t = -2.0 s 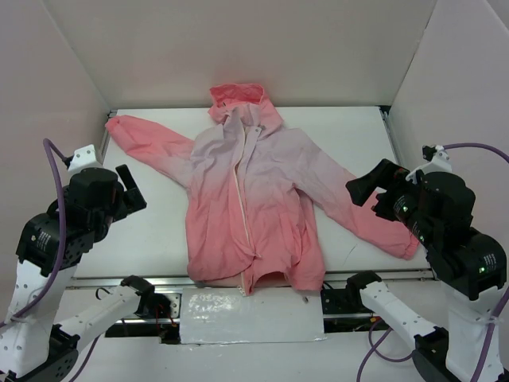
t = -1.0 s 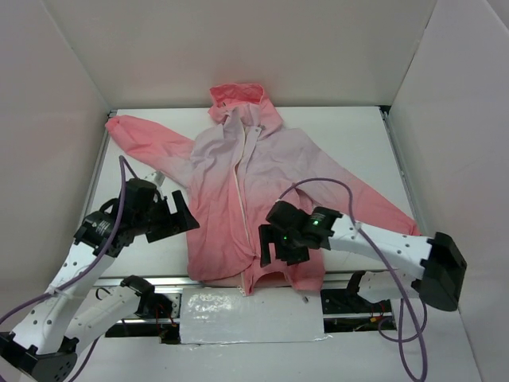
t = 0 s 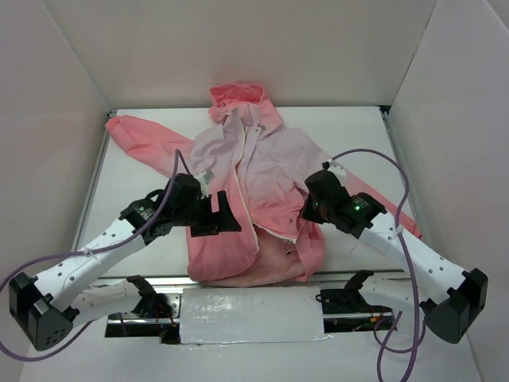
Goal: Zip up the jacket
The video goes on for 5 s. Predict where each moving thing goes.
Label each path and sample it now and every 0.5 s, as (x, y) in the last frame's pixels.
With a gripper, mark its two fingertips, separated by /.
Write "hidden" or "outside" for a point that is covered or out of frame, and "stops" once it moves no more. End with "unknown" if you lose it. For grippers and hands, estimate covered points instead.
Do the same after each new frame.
robot's left gripper: (219, 232)/(240, 228) (238, 240)/(260, 237) (262, 254)/(284, 251) (270, 247)/(291, 244) (278, 239)/(298, 236) (281, 234)/(300, 232) (288, 228)/(288, 228) (285, 215)/(285, 215) (290, 220)/(290, 220) (293, 220)/(294, 221) (260, 212)/(278, 212)
robot's right gripper: (304, 212)/(304, 212) (302, 240)/(302, 240) (304, 230)/(304, 230) (304, 219)/(304, 219) (304, 219)/(304, 219) (298, 217)/(298, 217) (296, 217)/(296, 217) (299, 204)/(319, 211) (298, 206)/(315, 204) (291, 226)/(305, 222) (283, 246)/(298, 241)

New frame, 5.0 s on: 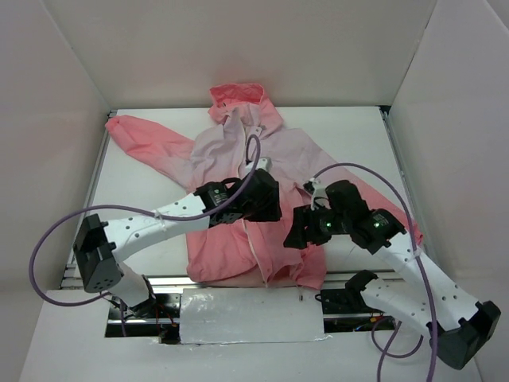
robot's left gripper: (263, 213)/(280, 213) (204, 232)/(229, 225) (203, 234)/(223, 226) (188, 190)/(207, 181) (214, 197)/(226, 192) (231, 213)/(238, 209) (240, 209)/(240, 209) (239, 185)/(239, 185) (243, 185)/(243, 185) (261, 201)/(261, 201) (268, 201)/(268, 201)
robot's right gripper: (284, 244)/(300, 239) (255, 258)/(277, 250) (258, 229)/(258, 229) (240, 182)/(240, 182) (248, 193)/(248, 193) (247, 196)/(247, 196) (246, 197)/(246, 197) (255, 202)/(270, 200) (269, 203)/(284, 200) (260, 219)/(271, 217) (262, 223)/(274, 224)

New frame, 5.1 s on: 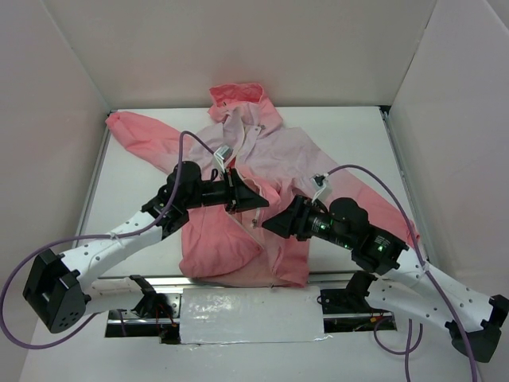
robot's left gripper: (268, 202)/(268, 202) (268, 203)/(268, 203) (267, 206)/(267, 206) (260, 213)/(264, 210) (260, 216)/(263, 213) (262, 215)/(262, 215) (261, 209)/(261, 209) (260, 209)/(260, 209) (230, 219)/(245, 213) (241, 258)/(254, 254) (249, 248)/(259, 244)
robot's right gripper: (263, 223)/(275, 224) (255, 220)/(265, 219) (258, 218)/(258, 218) (265, 218)/(265, 218) (262, 221)/(262, 221) (260, 224)/(261, 224) (257, 225)/(259, 224) (260, 223)/(260, 223) (283, 222)/(283, 222) (307, 203)/(307, 203) (316, 202)/(316, 202)

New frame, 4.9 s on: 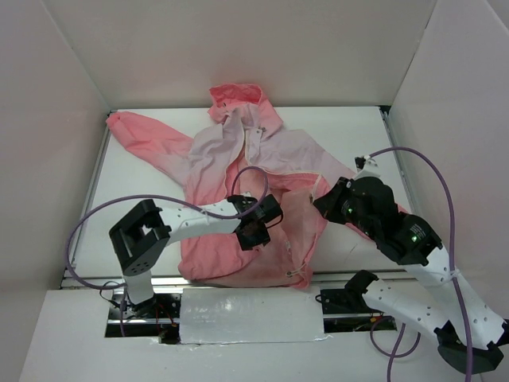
robot's left gripper: (251, 248)/(263, 243) (249, 245)/(260, 240) (244, 250)/(254, 246) (237, 255)/(253, 250) (247, 253)/(247, 253) (242, 237)/(242, 237) (231, 229)/(231, 229) (245, 221)/(245, 221) (245, 231)/(248, 231) (219, 264)/(237, 264) (255, 255)/(270, 248)
robot's right gripper: (316, 201)/(317, 202) (310, 202)/(311, 202) (306, 202)/(306, 202) (304, 203)/(305, 203) (304, 204)/(304, 204) (290, 218)/(290, 218) (266, 226)/(266, 226) (259, 237)/(260, 237) (267, 235)/(267, 235) (287, 228)/(287, 228) (305, 222)/(305, 222)

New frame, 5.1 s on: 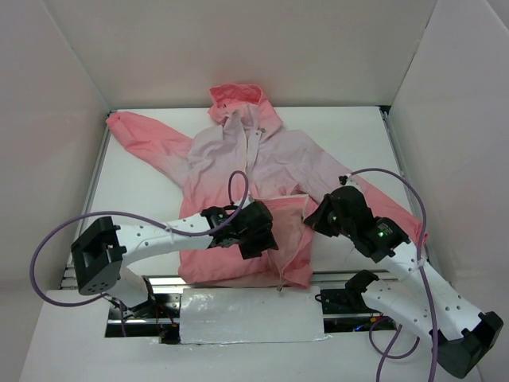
robot's left gripper: (261, 254)/(276, 247) (255, 263)/(270, 258) (250, 267)/(265, 262) (250, 268)/(264, 263) (254, 266)/(255, 266) (252, 236)/(252, 236) (234, 228)/(234, 228) stops
robot's right gripper: (307, 221)/(307, 221) (307, 221)/(307, 221) (309, 219)/(309, 219) (308, 220)/(308, 220) (308, 220)/(308, 220) (297, 234)/(297, 234) (265, 242)/(265, 242) (250, 236)/(251, 236) (249, 239)/(249, 240) (249, 240)/(249, 240) (252, 244)/(252, 244)

